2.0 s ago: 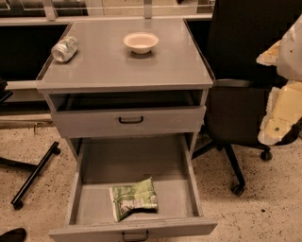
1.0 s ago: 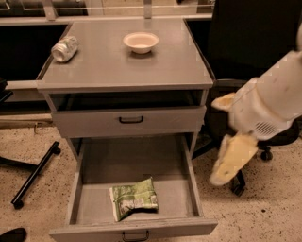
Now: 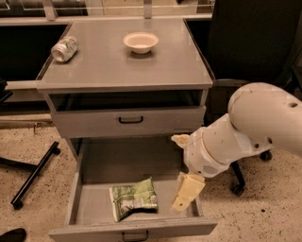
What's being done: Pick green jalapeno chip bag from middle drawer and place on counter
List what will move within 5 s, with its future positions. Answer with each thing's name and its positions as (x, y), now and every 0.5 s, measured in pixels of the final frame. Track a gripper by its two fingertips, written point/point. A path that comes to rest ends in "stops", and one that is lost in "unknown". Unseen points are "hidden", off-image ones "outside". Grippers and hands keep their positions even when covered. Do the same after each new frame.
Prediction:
robot gripper with yellow fingers: (172, 138)/(176, 210) (158, 141)/(159, 202) (147, 140)/(144, 197) (141, 140)/(136, 194) (138, 144)/(133, 198) (132, 158)/(124, 210) (128, 164)/(119, 213) (125, 165)/(116, 211) (124, 166)/(115, 212) (124, 168)/(115, 213) (129, 172)/(119, 217)

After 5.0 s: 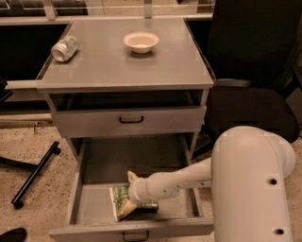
green jalapeno chip bag: (134, 199) (134, 198) (134, 196) (133, 193) (130, 191) (125, 192) (121, 197) (128, 187) (126, 181) (124, 164) (122, 137)
robot gripper with yellow fingers: (129, 172)/(119, 217) (131, 176)/(122, 216) (127, 184)/(121, 207) (124, 191)/(122, 200) (120, 190)/(119, 198) (114, 191)/(113, 198) (108, 197)/(107, 204) (115, 187)/(114, 195) (113, 181)/(113, 189) (112, 163)/(112, 170) (109, 134)/(108, 142)

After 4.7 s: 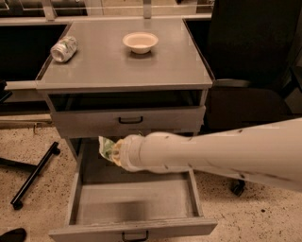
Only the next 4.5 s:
green jalapeno chip bag: (124, 151) (121, 130) (116, 114) (105, 96) (92, 59) (92, 20) (110, 20) (126, 41) (130, 56) (129, 62)
robot gripper with yellow fingers: (112, 149)/(112, 156) (107, 127)/(107, 134) (100, 111)/(99, 118) (86, 93)/(86, 99) (72, 55)/(72, 62) (72, 17)/(73, 23) (94, 15)/(93, 21) (112, 35)/(111, 40) (116, 51)/(115, 55) (115, 58)/(114, 63)

